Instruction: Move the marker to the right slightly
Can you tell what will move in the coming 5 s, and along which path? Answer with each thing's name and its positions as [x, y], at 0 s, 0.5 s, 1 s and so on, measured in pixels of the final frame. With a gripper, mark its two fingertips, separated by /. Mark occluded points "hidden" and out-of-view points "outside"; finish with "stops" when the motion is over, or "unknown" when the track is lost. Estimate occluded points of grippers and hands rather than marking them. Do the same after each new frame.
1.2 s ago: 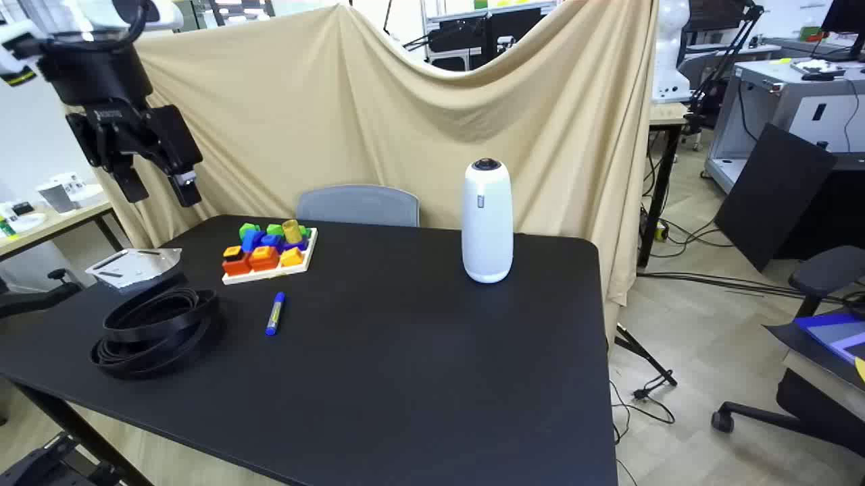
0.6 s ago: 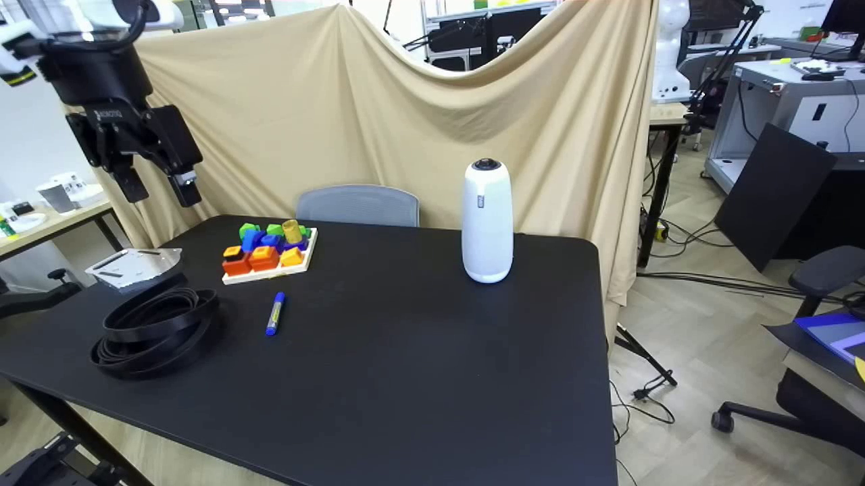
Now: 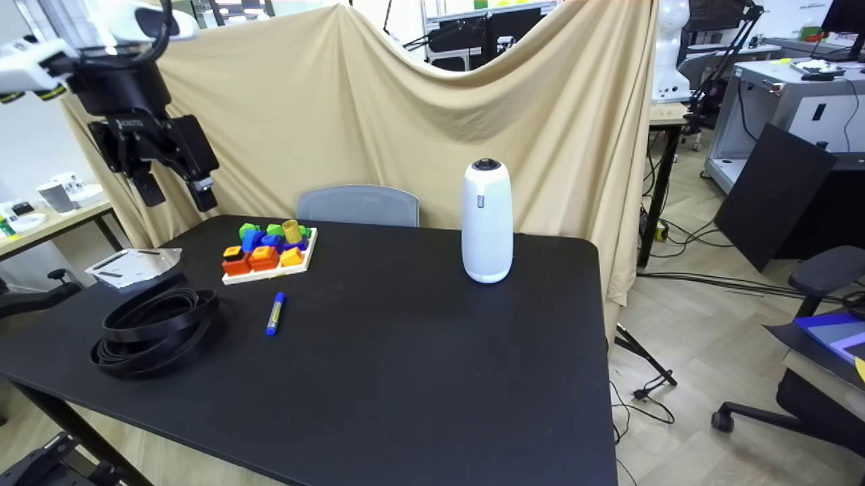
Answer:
robot gripper: [155, 203]/[207, 208] [213, 232]/[268, 231] [223, 268]/[277, 255] [225, 273]/[279, 259] [242, 294]/[292, 277] [250, 305]/[296, 288] [256, 313]/[298, 297] [271, 315]/[289, 308] [274, 312]/[284, 308] [278, 313]/[288, 310] [282, 314]/[293, 313]

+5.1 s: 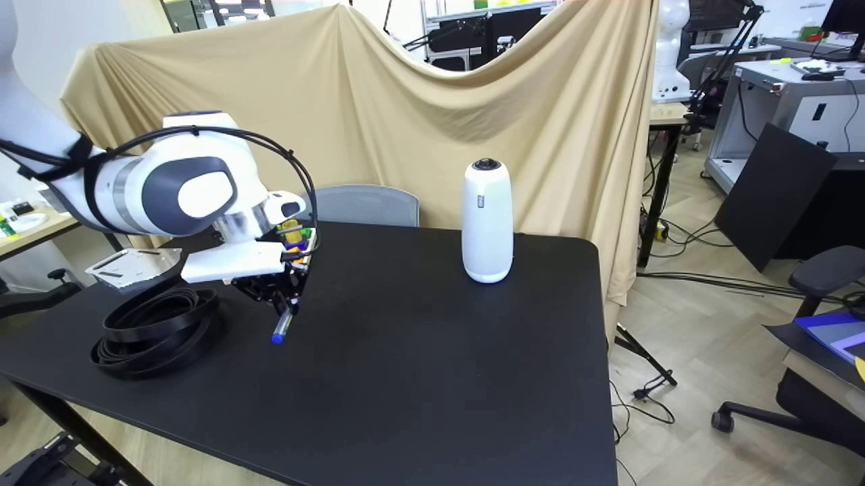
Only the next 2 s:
blue marker: [286, 317] [294, 336] [301, 349] [300, 350] [308, 350]
robot gripper: [283, 315]/[293, 313] [293, 329]/[303, 329] [301, 338]/[313, 341] [293, 329]/[319, 335] [283, 305]/[318, 316]

